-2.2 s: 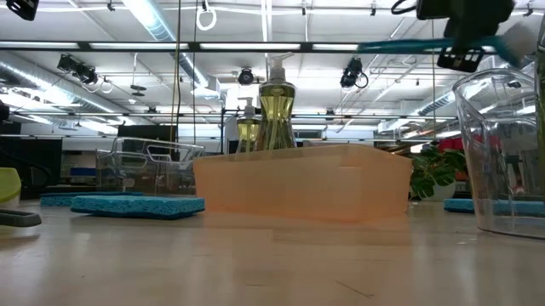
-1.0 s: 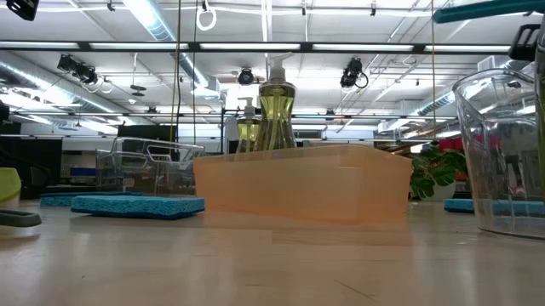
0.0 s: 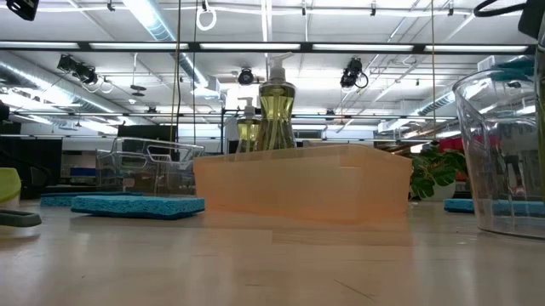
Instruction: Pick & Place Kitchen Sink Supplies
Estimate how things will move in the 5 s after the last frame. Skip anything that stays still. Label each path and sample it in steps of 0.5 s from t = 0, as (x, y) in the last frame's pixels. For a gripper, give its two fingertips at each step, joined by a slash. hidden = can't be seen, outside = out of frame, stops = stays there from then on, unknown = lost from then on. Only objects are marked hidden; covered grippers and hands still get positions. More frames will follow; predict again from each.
teal dish brush: (531, 70) (533, 170) (536, 211) (539, 218) stops
robot's right gripper: outside outside outside (532, 37)/(500, 70) (386, 83)/(390, 94) (349, 122)/(360, 129) (336, 143)/(350, 149) (322, 156)/(336, 160) (322, 180)/(336, 181) (318, 190)/(335, 193) (315, 198)/(328, 201)

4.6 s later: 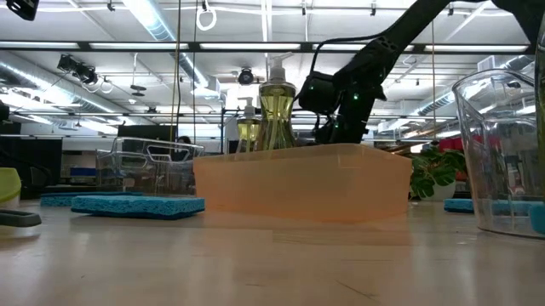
dark grey dish brush: hidden hidden hidden hidden (363, 101) (416, 72) (469, 44) (505, 30) (515, 39) (527, 74) (534, 109)
robot's right gripper: (317, 193)/(333, 196) (317, 199)/(327, 201) (325, 189)/(327, 190) (339, 135)/(340, 135) (356, 104)/(356, 105) (413, 86)/(413, 87) (517, 73)/(516, 76) outside outside outside outside

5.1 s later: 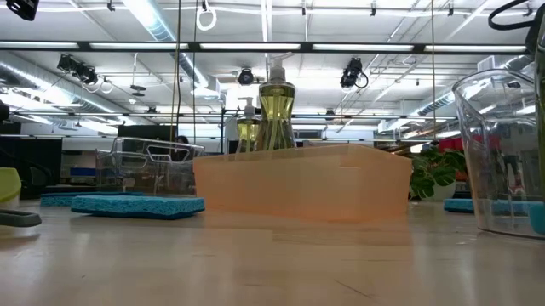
dark grey dish brush: (535, 110) (525, 195) (523, 212) stops
robot's right gripper: outside outside (519, 27)/(489, 65) (453, 89)/(446, 104) (446, 123)/(446, 129) (439, 150)/(441, 156) (421, 143)/(425, 153) (420, 92)/(409, 113) outside/(412, 5) outside outside

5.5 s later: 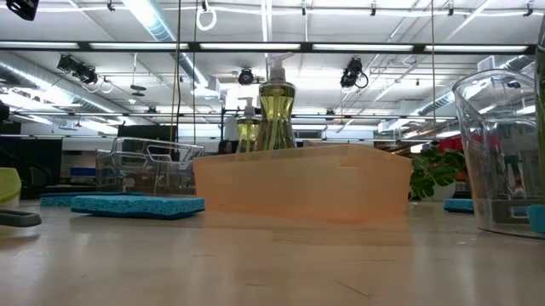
yellow soap pump bottle: (542, 106) (542, 106) (542, 106) (542, 106) (542, 106) (539, 89) (487, 66) (435, 42) (373, 19) (327, 17) (323, 27)

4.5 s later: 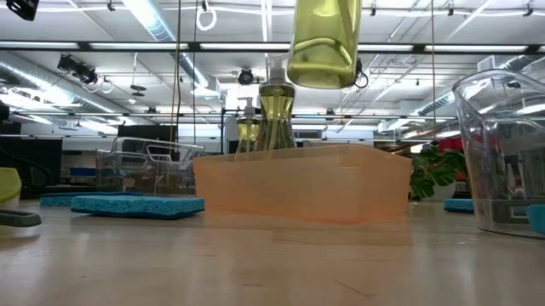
yellow soap pump bottle: (327, 17) (323, 27) (327, 43) (326, 54) (325, 71) (331, 87) (330, 88) (333, 85) (337, 90) (345, 105) (353, 116)
robot's right gripper: outside outside outside outside outside (330, 2)/(323, 12) outside/(324, 7) outside/(327, 2) outside/(329, 2) (348, 23)/(341, 30) (352, 38)/(347, 45)

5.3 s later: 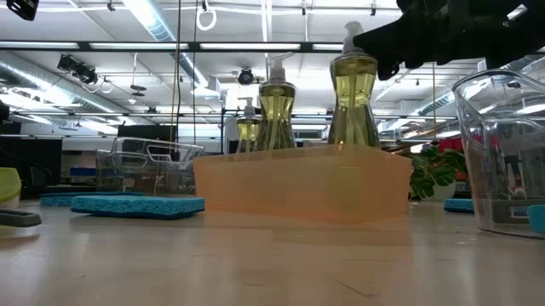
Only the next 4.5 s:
robot's right gripper: (354, 39)/(346, 50) (358, 31)/(345, 52) (377, 16)/(361, 40) outside (332, 14)/(334, 37) (306, 92)/(319, 103) (293, 126)/(308, 134) (293, 164)/(309, 169) (287, 165)/(303, 172) (292, 170)/(310, 179)

